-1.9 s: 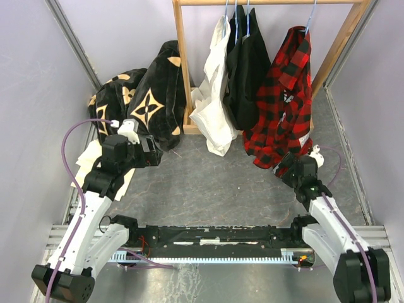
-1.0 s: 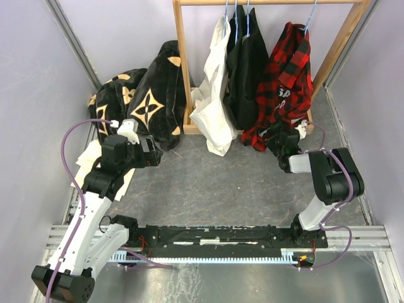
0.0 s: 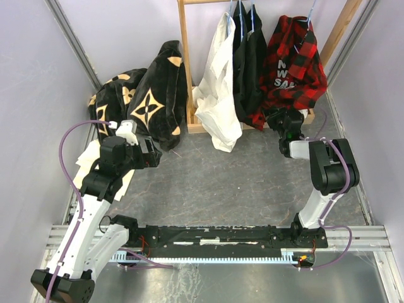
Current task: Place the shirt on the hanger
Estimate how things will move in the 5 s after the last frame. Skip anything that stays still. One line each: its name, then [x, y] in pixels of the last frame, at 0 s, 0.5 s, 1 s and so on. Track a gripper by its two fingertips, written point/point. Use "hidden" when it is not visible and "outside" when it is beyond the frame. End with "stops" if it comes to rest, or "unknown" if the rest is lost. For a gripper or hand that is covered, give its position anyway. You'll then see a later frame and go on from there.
robot's right gripper: [264, 110]/[264, 111] [265, 93]/[265, 93] [266, 92]/[266, 92] [266, 107]/[271, 110] [270, 113]/[282, 122] [272, 128]/[284, 137] [268, 146]/[280, 150] [262, 142]/[273, 142] [267, 131]/[274, 130] [267, 119]/[271, 119] [268, 113]/[271, 113]

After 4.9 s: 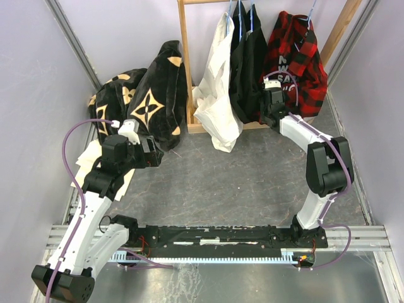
red and black plaid shirt: [294, 71] [293, 72] [296, 71] [295, 71] [292, 72] [292, 73] [292, 74] [292, 74] [290, 74] [283, 76] [280, 78]
light blue hanger: [305, 29] [304, 29] [306, 29] [306, 29] [304, 29] [304, 29] [304, 29] [304, 29] [300, 29] [286, 28] [279, 28]
robot's right gripper: [268, 115]/[270, 115] [269, 112]/[271, 112] [273, 107]/[275, 107] [270, 112]/[281, 111] [270, 128]/[286, 127] [285, 118]/[305, 115] [304, 76]/[324, 78] [315, 70]/[332, 73] [308, 69]/[319, 69] [293, 70]/[293, 70] [273, 72]/[279, 71]

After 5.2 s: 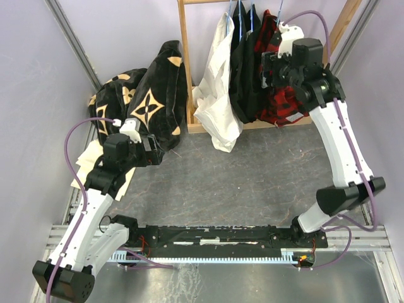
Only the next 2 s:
robot's left gripper: [143, 152]/[163, 151] [136, 149]/[157, 147] [138, 152]/[159, 151] [133, 152]/[154, 149] [123, 153]/[145, 148]
robot's right gripper: [263, 75]/[283, 71] [299, 97]/[329, 96] [298, 141]/[326, 140] [286, 161]/[310, 161] [286, 165]/[309, 165]

